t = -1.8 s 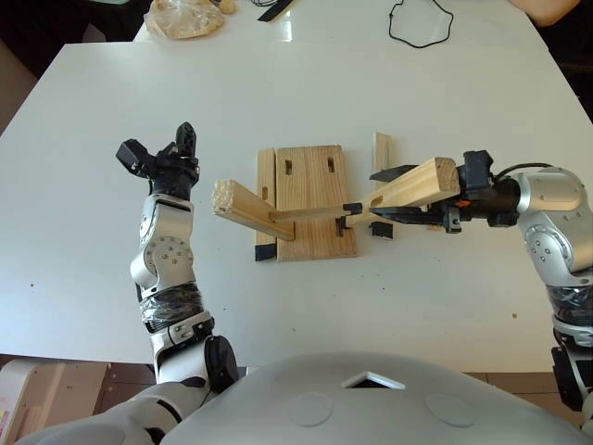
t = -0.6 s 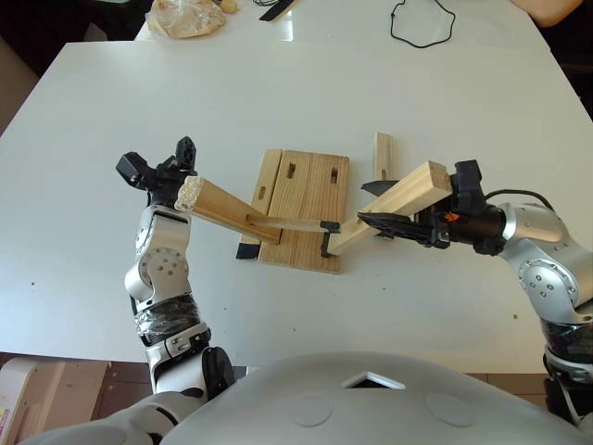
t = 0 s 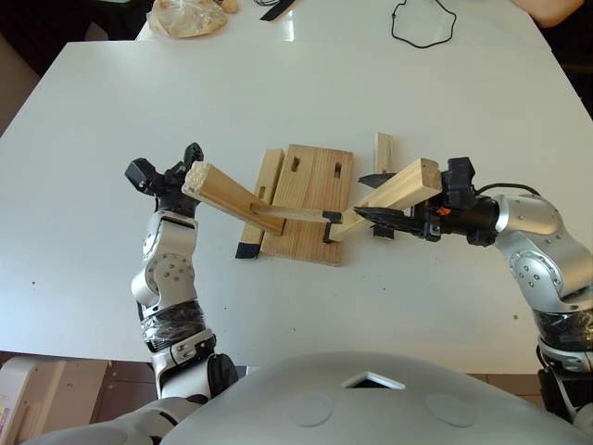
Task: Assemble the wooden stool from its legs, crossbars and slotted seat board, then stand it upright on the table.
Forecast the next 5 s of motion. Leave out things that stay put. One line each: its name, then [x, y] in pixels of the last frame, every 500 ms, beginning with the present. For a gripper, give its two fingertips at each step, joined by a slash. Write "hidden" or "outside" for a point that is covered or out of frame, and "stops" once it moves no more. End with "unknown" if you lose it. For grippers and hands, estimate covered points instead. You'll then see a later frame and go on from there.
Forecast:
slotted wooden seat board: [309, 204] [330, 189] [334, 179] [332, 173] [328, 182] [326, 184] [325, 183] [324, 181] [330, 178] [333, 173] [329, 171]
wooden stool leg: [233, 199] [269, 183] [274, 170] [271, 161] [265, 174] [263, 175] [262, 171] [261, 167] [272, 162] [281, 156] [277, 153]
wooden stool leg: [385, 199] [390, 183] [392, 176] [385, 169] [385, 170] [383, 174] [378, 172] [373, 169] [381, 163] [388, 159] [385, 158]
short wooden crossbar: [297, 213] [324, 193] [329, 180] [325, 172] [321, 182] [321, 185] [318, 181] [315, 178] [325, 173] [333, 169] [329, 166]
left gripper: [195, 143]/[191, 148] [193, 145]/[189, 150] [278, 24]/[244, 25] [336, 125]/[316, 113] [344, 189]/[332, 171] [344, 188]/[332, 170] [330, 118]/[293, 107] [313, 34]/[242, 31] [288, 74]/[242, 73] [251, 137]/[241, 137] [219, 130]/[209, 134]
right gripper: [354, 210]/[358, 180] [354, 193]/[361, 167] [360, 187]/[364, 160] [355, 181]/[359, 154] [354, 186]/[356, 158] [354, 190]/[354, 162] [349, 188]/[349, 160] [343, 183]/[345, 156] [352, 177]/[353, 150] [360, 179]/[366, 153] [361, 175]/[372, 141]

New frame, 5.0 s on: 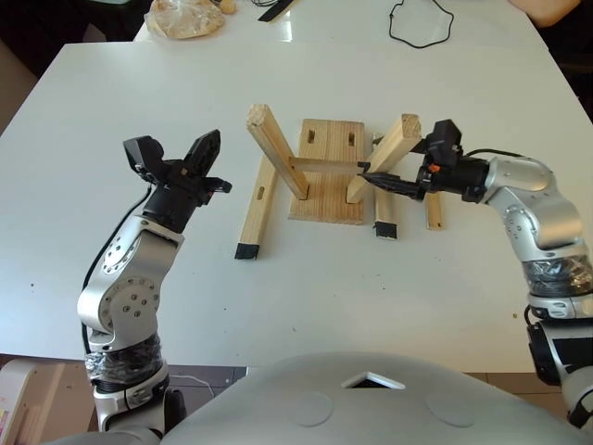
slotted wooden seat board: [329, 171] [334, 170] [328, 170] [324, 171] [323, 170] [330, 172] [341, 170] [330, 169] [326, 169] [327, 168] [322, 172]
wooden stool leg: [277, 153] [289, 155] [283, 156] [278, 158] [272, 154] [285, 159] [307, 161] [288, 157] [280, 155] [280, 154] [266, 153]
wooden stool leg: [385, 158] [395, 152] [389, 153] [384, 153] [378, 150] [389, 155] [408, 145] [391, 150] [385, 152] [385, 151] [369, 161]
short wooden crossbar: [329, 166] [339, 164] [333, 165] [329, 166] [324, 164] [335, 168] [355, 163] [338, 164] [331, 165] [331, 164] [316, 168]
left gripper: [219, 130]/[209, 134] [196, 130]/[188, 134] [235, 142]/[228, 144] [257, 154]/[251, 156] [248, 125]/[242, 126] [274, 154]/[269, 153] [182, 0]/[165, 0] [206, 0]/[188, 0] [268, 9]/[252, 11] [263, 6]/[247, 7] [259, 102]/[248, 100]
right gripper: [361, 175]/[372, 141] [429, 128]/[450, 105] [413, 138]/[426, 127] [410, 139]/[417, 138] [404, 99]/[409, 96] [410, 133]/[417, 131] [449, 14]/[458, 13] [438, 17]/[447, 17] [401, 7]/[413, 7] [410, 0]/[425, 0] [377, 85]/[384, 83]

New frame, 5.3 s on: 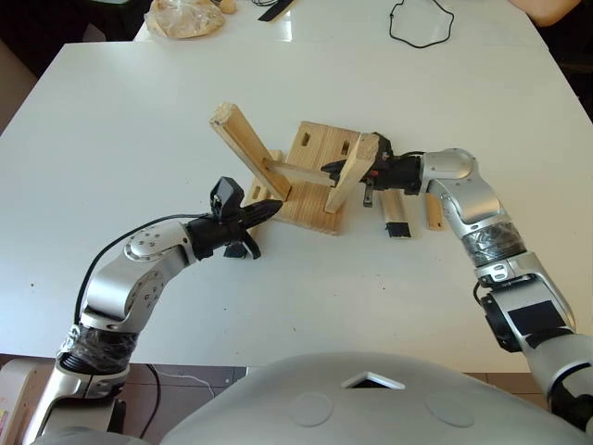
slotted wooden seat board: [317, 177] [315, 191] [313, 205] [310, 219] [315, 211] [317, 200] [317, 195] stops
wooden stool leg: [251, 152] [244, 150] [236, 148] [229, 146] [302, 113] [351, 99] [364, 98] stops
wooden stool leg: [352, 172] [314, 192] [275, 211] [236, 230] [244, 153] [266, 106] [278, 95] stops
short wooden crossbar: [300, 173] [282, 180] [264, 188] [246, 195] [279, 144] [309, 115] [321, 109] stops
wooden leg with black tip: [255, 203] [247, 200] [239, 197] [232, 194] [228, 190] stops
wooden leg with black tip: [389, 185] [397, 190] [405, 195] [412, 200] stops
short wooden crossbar: [433, 199] [435, 201] [436, 202] [438, 203] [440, 204] stops
left gripper: [283, 203]/[277, 200] [283, 227]/[277, 223] [283, 250]/[278, 247] [283, 273]/[278, 270] [283, 239]/[279, 236] [282, 210]/[277, 207] [259, 190]/[254, 189] [222, 174]/[218, 175] [186, 158]/[181, 162] [174, 156]/[169, 161] [178, 163]/[173, 168]
right gripper: [322, 171]/[322, 167] [332, 171]/[331, 167] [341, 171]/[341, 167] [350, 171]/[350, 167] [360, 201]/[360, 197] [358, 212]/[359, 208] [370, 210]/[376, 206] [396, 208]/[411, 205] [422, 207]/[446, 204] [433, 209]/[461, 203] [434, 212]/[461, 203]

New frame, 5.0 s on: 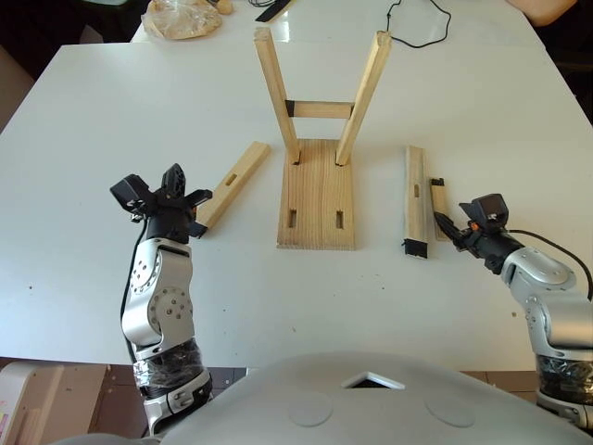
short wooden crossbar: [440, 209] [441, 209] hidden hidden [363, 2] [354, 15] [345, 44] [340, 69] [336, 88] [332, 107] [236, 141]
left gripper: [178, 163]/[173, 168] [177, 163]/[172, 168] [184, 114]/[174, 117] [198, 33]/[179, 34] [248, 0]/[225, 0] [300, 0]/[277, 0] [323, 23]/[301, 11] [330, 43]/[313, 23] [332, 52]/[321, 33] [335, 60]/[329, 43] [241, 108]/[231, 97]
right gripper: [434, 212]/[461, 203] [430, 220]/[455, 214] [426, 156]/[449, 153] [423, 45]/[443, 44] [389, 11]/[407, 0] [366, 50]/[380, 28] [368, 98]/[377, 72] [367, 122]/[373, 95] [363, 133]/[365, 104] [358, 145]/[357, 114] [377, 98]/[388, 69]

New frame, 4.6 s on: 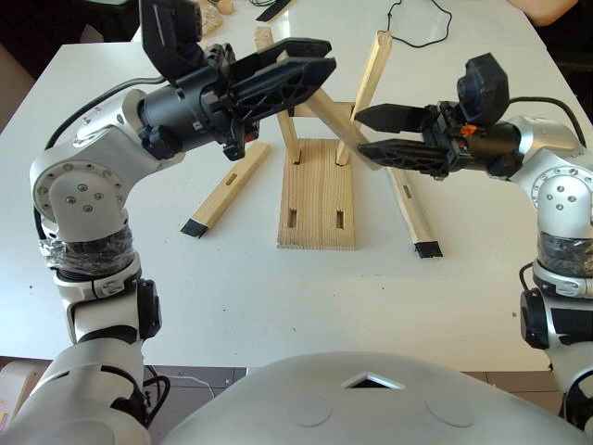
wooden leg with black tip: [227, 189] [227, 189] [248, 196] [255, 198] [255, 198] [254, 199] [251, 207] [250, 221] [250, 212] [249, 202] [250, 201]
short wooden crossbar: [331, 111] [212, 149] [202, 185] [233, 155] [239, 158] [239, 171] [236, 178] [238, 188] [235, 181] [231, 173] [233, 171]
left gripper: [335, 62]/[331, 44] [218, 120]/[206, 110] [209, 166]/[198, 156] [245, 142]/[237, 127] [251, 149]/[246, 133] [251, 165]/[248, 149] [249, 171]/[246, 156] [253, 181]/[252, 165] [241, 183]/[237, 163] [208, 146]/[192, 130] [178, 85]/[154, 90]
right gripper: [358, 147]/[355, 116] [381, 86]/[396, 57] [399, 42]/[423, 15] [396, 34]/[421, 13] [398, 38]/[423, 20] [400, 45]/[425, 29] [394, 60]/[418, 46] [393, 73]/[416, 63] [397, 84]/[420, 78] [415, 95]/[438, 93] [437, 97]/[460, 99]

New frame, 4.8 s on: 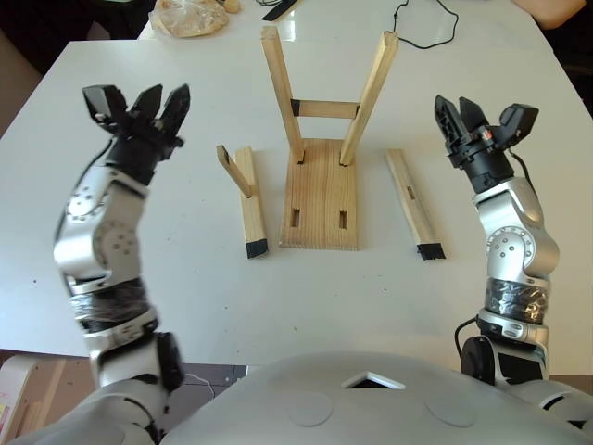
wooden leg with black tip: [250, 201] [250, 201] [249, 201] [249, 201] [250, 201] [250, 200] [216, 142] [187, 38] [242, 16] [309, 57] [339, 83]
short wooden crossbar: [233, 172] [233, 171] [232, 171] [232, 170] [233, 170] [233, 170] [185, 115] [111, 32] hidden [192, 19] [228, 47]
left gripper: [186, 84]/[161, 84] [164, 85]/[144, 97] [143, 85]/[127, 110] [141, 100]/[127, 131] [220, 171]/[196, 185] [265, 215]/[238, 217] [234, 171]/[213, 175] [210, 62]/[185, 70] [254, 24]/[222, 19] [315, 128]/[288, 99] [325, 164]/[302, 128]
right gripper: [437, 95]/[461, 97] [437, 98]/[460, 103] [437, 101]/[459, 108] [436, 106]/[457, 114] [431, 118]/[453, 126] [428, 126]/[449, 133] [432, 103]/[456, 109] [407, 44]/[433, 46] [338, 0]/[355, 0] [342, 2]/[347, 0] [352, 20]/[341, 6]

